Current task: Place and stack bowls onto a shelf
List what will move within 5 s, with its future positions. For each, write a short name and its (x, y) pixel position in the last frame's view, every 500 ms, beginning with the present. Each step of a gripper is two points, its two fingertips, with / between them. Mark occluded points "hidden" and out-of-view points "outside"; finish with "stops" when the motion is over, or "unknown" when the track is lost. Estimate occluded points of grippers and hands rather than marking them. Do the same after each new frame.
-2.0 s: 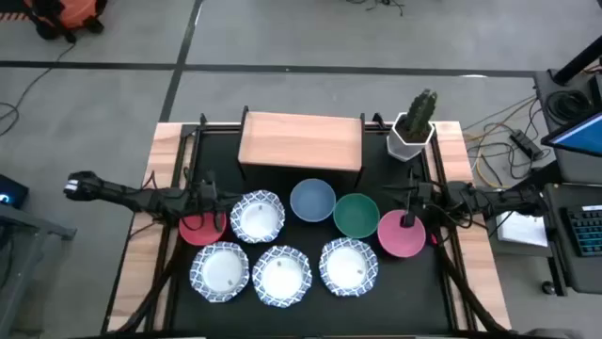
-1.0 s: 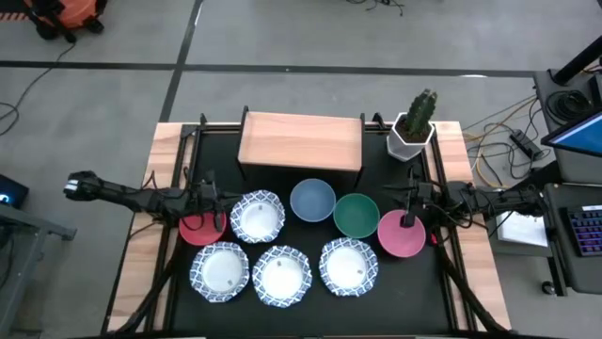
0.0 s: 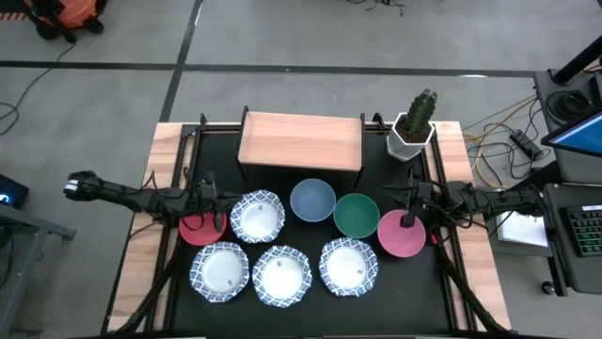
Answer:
red bowl: (202, 223) (202, 223) (202, 223) (202, 223) (202, 223) (202, 223) (202, 223) (202, 223) (202, 223) (202, 220) (220, 203)
left gripper: (243, 196)/(243, 198) (243, 196)/(243, 198) (243, 195)/(243, 198) (234, 182)/(231, 194) (239, 180)/(236, 192) (248, 189)/(241, 199) (228, 210)/(217, 219) (226, 219)/(213, 225) (225, 224)/(211, 226) (220, 225)/(213, 225) (228, 216)/(225, 216)
right gripper: (382, 186)/(381, 192) (382, 186)/(381, 192) (382, 186)/(381, 192) (385, 183)/(384, 189) (390, 164)/(387, 170) (392, 152)/(388, 157) stops

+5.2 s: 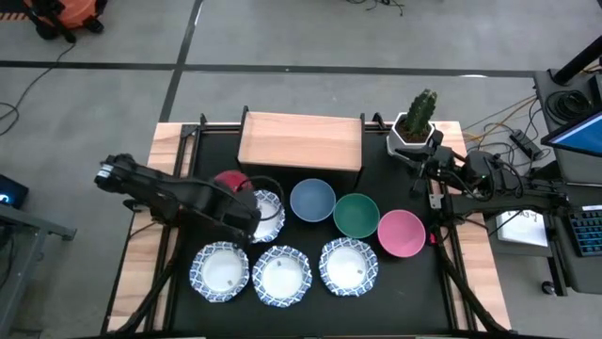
red bowl: (231, 193) (272, 150) (268, 122) stops
left gripper: (235, 211)/(231, 211) (264, 166)/(262, 163) (262, 140)/(262, 136) (262, 145)/(261, 139) (260, 154)/(261, 144) (259, 162)/(260, 148) (259, 176)/(262, 167) (263, 197)/(268, 208) (262, 205)/(265, 215) (259, 219)/(262, 229) (256, 226)/(259, 236)
right gripper: (395, 150)/(392, 155) (395, 150)/(392, 155) (394, 150)/(391, 156) (394, 151)/(391, 156) (393, 151)/(390, 157) (393, 151)/(390, 157) (391, 152)/(388, 158) (387, 154)/(384, 160) (349, 162)/(349, 169) (322, 168)/(324, 176) (303, 183)/(307, 191)

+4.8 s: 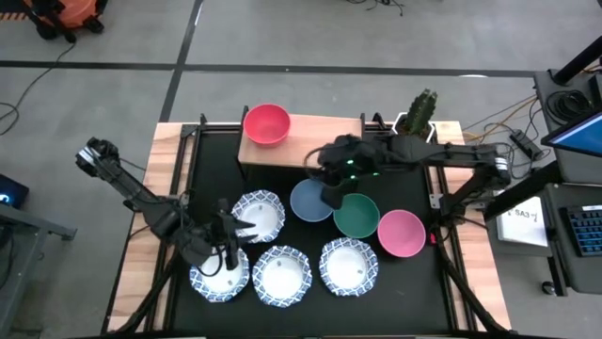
blue-and-white patterned plate: (282, 276) (282, 276) (282, 276) (282, 276) (283, 276) (284, 275) (285, 255) (300, 192) (324, 136) stops
left gripper: (257, 225)/(260, 235) (255, 228)/(258, 238) (253, 226)/(255, 237) (251, 222)/(252, 233) (251, 221)/(252, 233) (251, 221)/(252, 233) (251, 221)/(252, 232) (250, 218)/(252, 229) (252, 215)/(255, 226) (256, 217)/(258, 228) (251, 208)/(254, 220)
right gripper: (309, 172)/(313, 180) (293, 200)/(298, 209) (287, 226)/(291, 237) (288, 241)/(291, 253) (289, 247)/(291, 257) (290, 251)/(291, 255) (294, 231)/(296, 234) (317, 168)/(317, 172) (342, 116)/(340, 120) stops

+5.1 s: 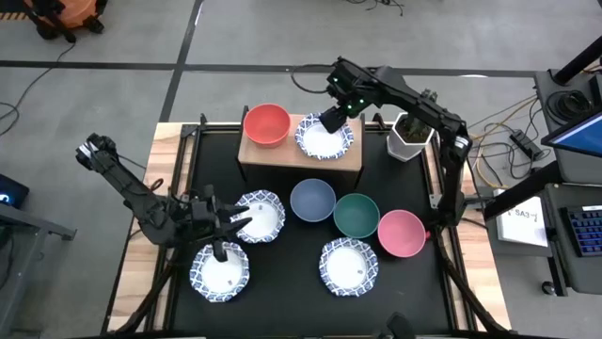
blue-and-white patterned plate: (258, 217) (258, 217) (258, 217) (258, 217) (258, 217) (258, 217) (260, 220) (264, 225) (277, 206) (297, 165) (318, 124)
left gripper: (250, 207)/(253, 218) (253, 211)/(256, 222) (258, 220)/(261, 231) (269, 221)/(272, 232) (269, 223)/(273, 232) (259, 227)/(262, 238) (256, 232)/(257, 241) (259, 239)/(259, 244) (269, 220)/(270, 223) (286, 179)/(287, 182) (304, 137)/(305, 140)
right gripper: (345, 112)/(336, 122) (342, 119)/(333, 130) (342, 198)/(339, 212) (344, 209)/(340, 220) (351, 210)/(351, 224) (361, 209)/(360, 222) (368, 207)/(368, 219) stops

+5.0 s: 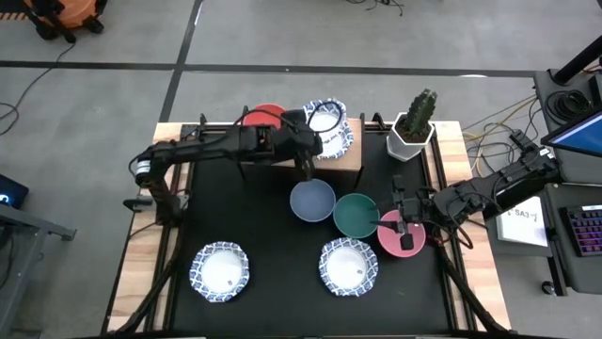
left gripper: (305, 135)/(306, 137) (309, 135)/(310, 137) (312, 140)/(313, 143) (312, 139)/(314, 144) (311, 138)/(314, 146) (310, 137)/(315, 147) (305, 152)/(309, 163) (302, 195)/(306, 208) (296, 205)/(293, 220) (301, 206)/(296, 220) (301, 208)/(295, 219)

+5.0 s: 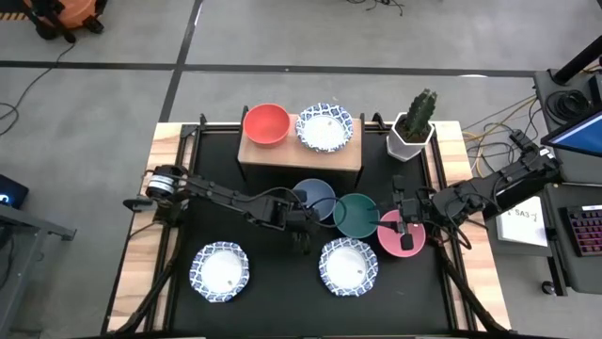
blue bowl: (312, 201) (307, 201) (301, 206) (287, 148) (269, 117) stops
left gripper: (301, 208)/(295, 219) (297, 214)/(296, 218) (291, 221)/(290, 225) (276, 167)/(274, 169) (260, 131)/(258, 134) (258, 127)/(256, 130) (262, 126)/(254, 136) (275, 121)/(276, 134) (269, 117)/(272, 126) (273, 125)/(276, 132) (274, 127)/(277, 133)

